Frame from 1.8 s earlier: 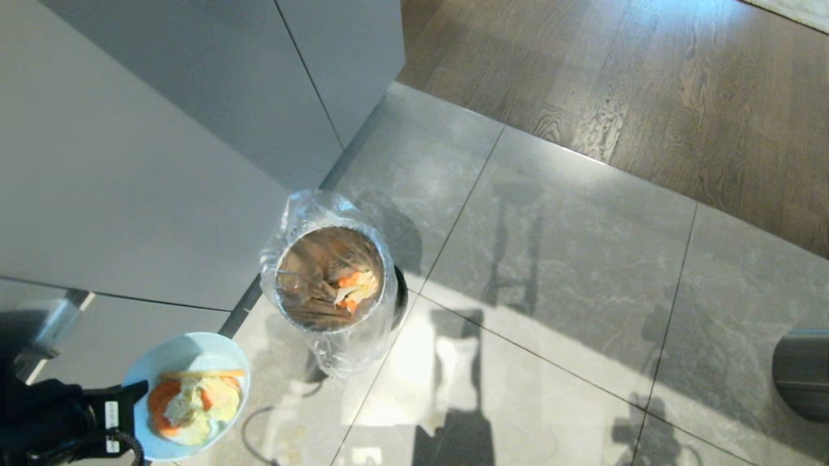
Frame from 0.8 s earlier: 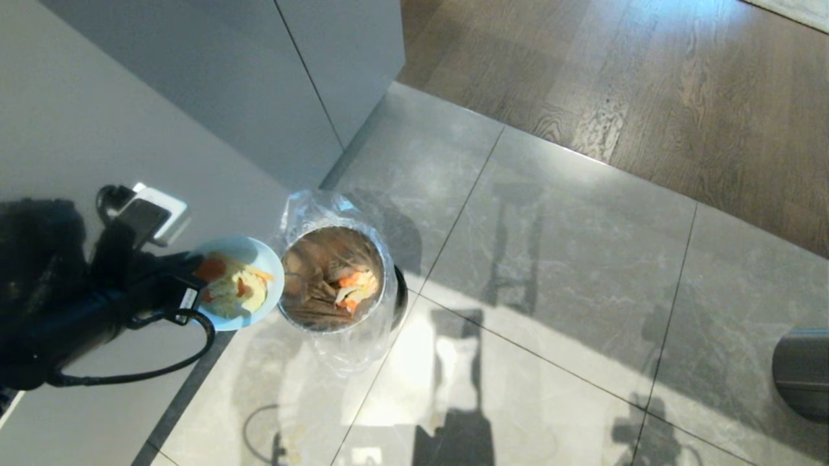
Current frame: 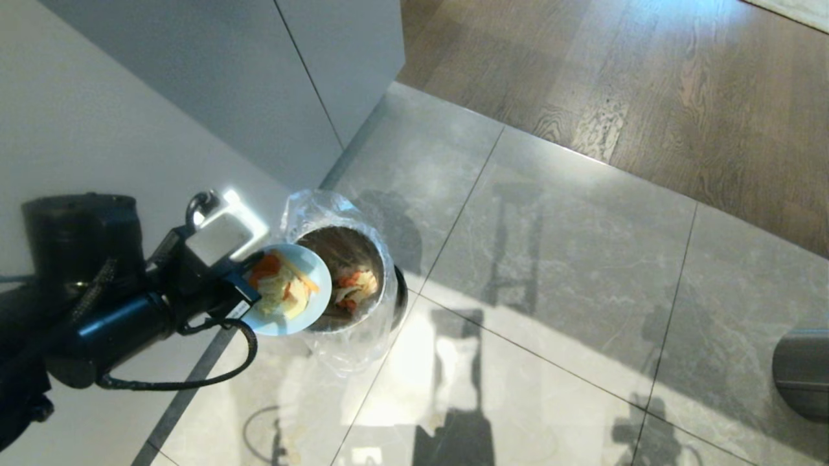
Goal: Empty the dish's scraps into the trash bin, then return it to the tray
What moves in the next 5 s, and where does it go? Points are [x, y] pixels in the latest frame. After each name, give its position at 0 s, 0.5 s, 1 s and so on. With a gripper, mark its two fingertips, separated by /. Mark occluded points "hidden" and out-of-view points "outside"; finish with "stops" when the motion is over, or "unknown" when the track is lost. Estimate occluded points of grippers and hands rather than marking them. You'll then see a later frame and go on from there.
light blue bowl: [282, 289] [286, 292] [285, 288] [283, 283] [293, 247] [306, 223] [308, 236] [310, 239] [312, 243] [307, 222] [284, 200]
orange and pale green vegetable scraps: [280, 287] [283, 288] [282, 287] [280, 285] hidden [309, 230] [312, 242] hidden hidden hidden [290, 221]
robot's left gripper: [261, 257]/[263, 259] [269, 256]/[271, 258] [274, 248]/[275, 250] [282, 256]/[282, 258] [295, 211]/[295, 213] [316, 197]/[316, 199] [323, 222]/[323, 223] [322, 232]/[322, 233] [337, 240]/[336, 241] [337, 219]/[337, 220] [316, 196]/[316, 197]

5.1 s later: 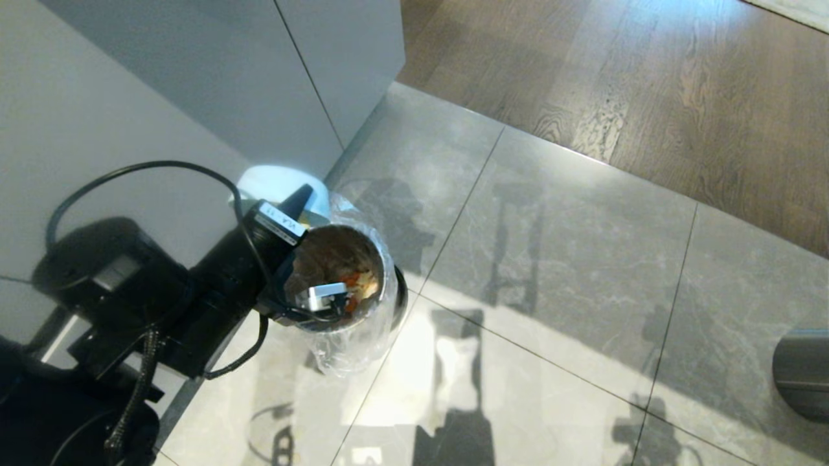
light blue bowl: [281, 197] [254, 171] [258, 160] [258, 155] [251, 168] [216, 218] [172, 264] [139, 277] [144, 234] [155, 177] [111, 114]
orange and pale green vegetable scraps: [290, 221] [265, 196] [304, 234] [352, 292] stops
robot's left gripper: [312, 192]/[312, 193] [289, 168]/[288, 169] [302, 146]/[302, 147] [298, 151]/[297, 152] [294, 164]/[293, 166] [241, 203]/[241, 205] [180, 243]/[181, 245] [120, 256]/[122, 258] [148, 201]/[149, 203] [198, 181]/[197, 182] [133, 94]/[134, 96]

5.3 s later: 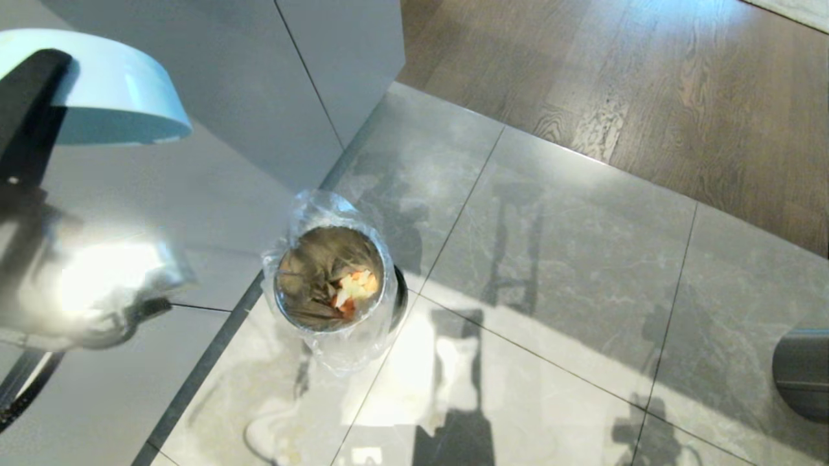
light blue bowl: [75, 88] [110, 106] [151, 126] [188, 142] [201, 144] [197, 140] [181, 95] [164, 47] [144, 17] [105, 106] [67, 194]
robot's left gripper: [81, 67]/[84, 70] [98, 86]/[101, 89] [163, 114]/[165, 116] [210, 139]/[211, 141] [232, 155]/[233, 156] [239, 159]/[239, 159] [235, 127]/[236, 127] [189, 26]/[191, 28] outside [131, 18]/[135, 20] [51, 160]/[53, 161]

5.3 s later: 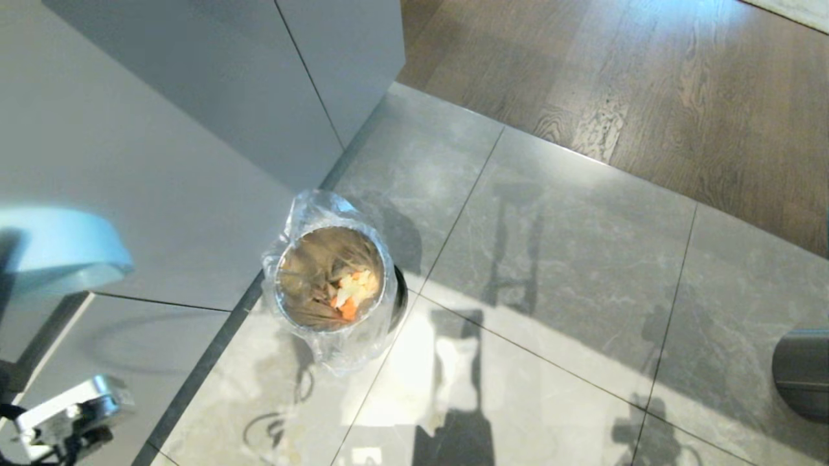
light blue bowl: [41, 254] [58, 341] [74, 427] [98, 462] [126, 463] [153, 463] [149, 463] [121, 460] [116, 460] stops
robot's left gripper: [25, 236]/[27, 238] [17, 314]/[19, 316] [35, 461]/[38, 462] outside outside outside outside outside outside stops

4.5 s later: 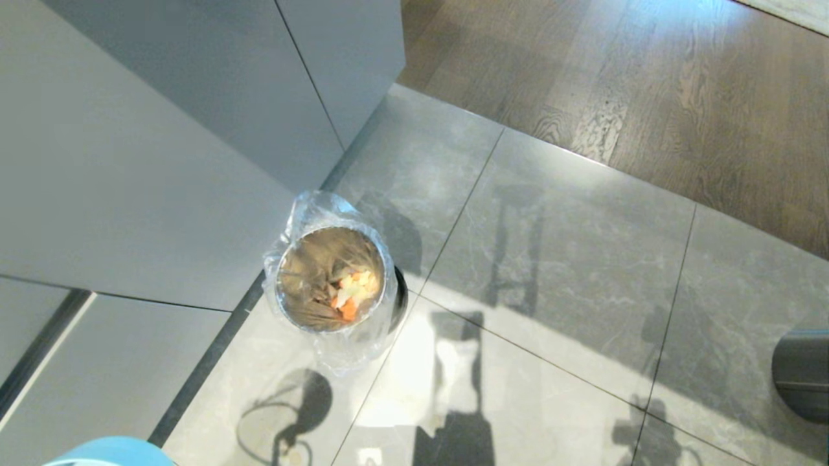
orange and pale green vegetable scraps: [352, 290] [352, 290] [352, 290] [352, 291] [353, 296] [357, 311] [360, 326] [362, 343] [363, 360] [363, 374] [363, 381]

